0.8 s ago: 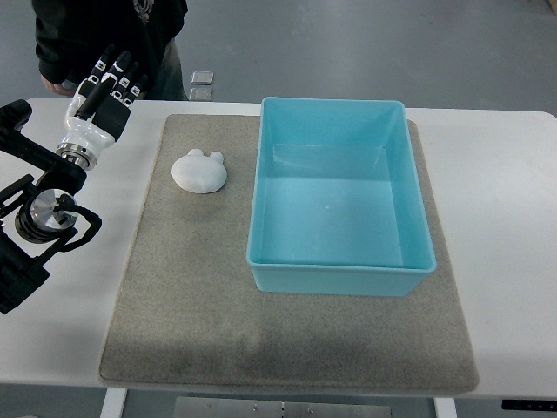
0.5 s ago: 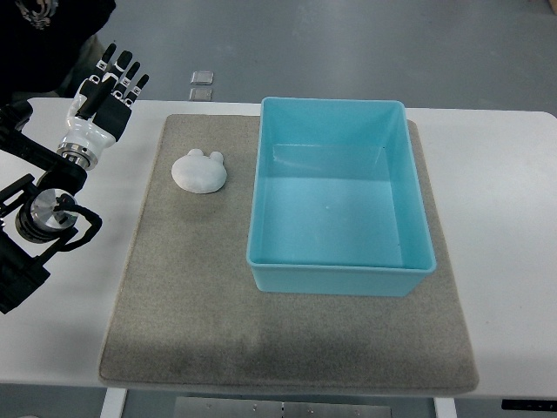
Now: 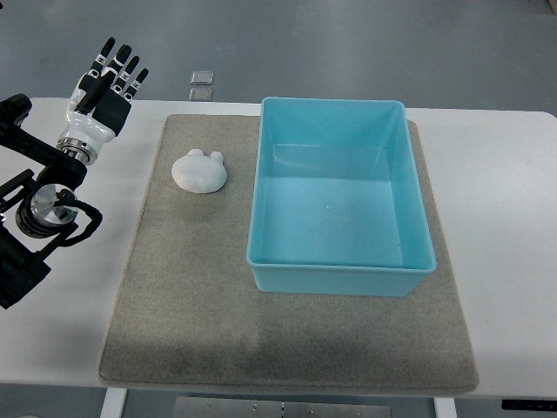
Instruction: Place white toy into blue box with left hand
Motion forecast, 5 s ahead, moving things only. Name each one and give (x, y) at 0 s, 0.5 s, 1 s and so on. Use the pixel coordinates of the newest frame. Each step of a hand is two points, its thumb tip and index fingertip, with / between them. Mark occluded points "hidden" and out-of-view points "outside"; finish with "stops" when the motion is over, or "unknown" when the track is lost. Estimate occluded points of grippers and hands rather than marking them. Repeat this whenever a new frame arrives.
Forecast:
white plush bunny toy: (199, 172) (199, 172) (199, 172) (199, 172) (199, 172) (199, 172) (199, 172) (199, 172) (196, 166) (210, 164) (257, 176)
black and white robot hand: (111, 74)/(112, 38) (112, 67)/(115, 28) (128, 85)/(135, 44) (151, 111)/(163, 54) (171, 141)/(185, 75) (183, 166)/(203, 96) (179, 183)/(208, 118) (183, 195)/(213, 140) (188, 186)/(209, 147) (205, 176)/(220, 143) (246, 189)/(273, 141)

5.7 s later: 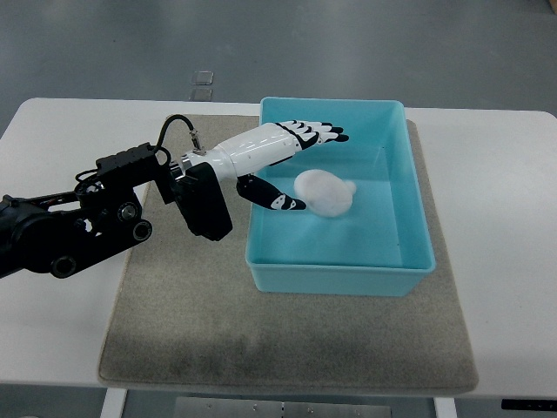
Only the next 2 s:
white plush bunny toy: (324, 192) (298, 228) (300, 214) stops
black and white robot hand: (305, 206)/(348, 138) (293, 190)/(325, 104) (208, 45)/(173, 5) (141, 27)/(122, 30) (135, 37)/(119, 41)

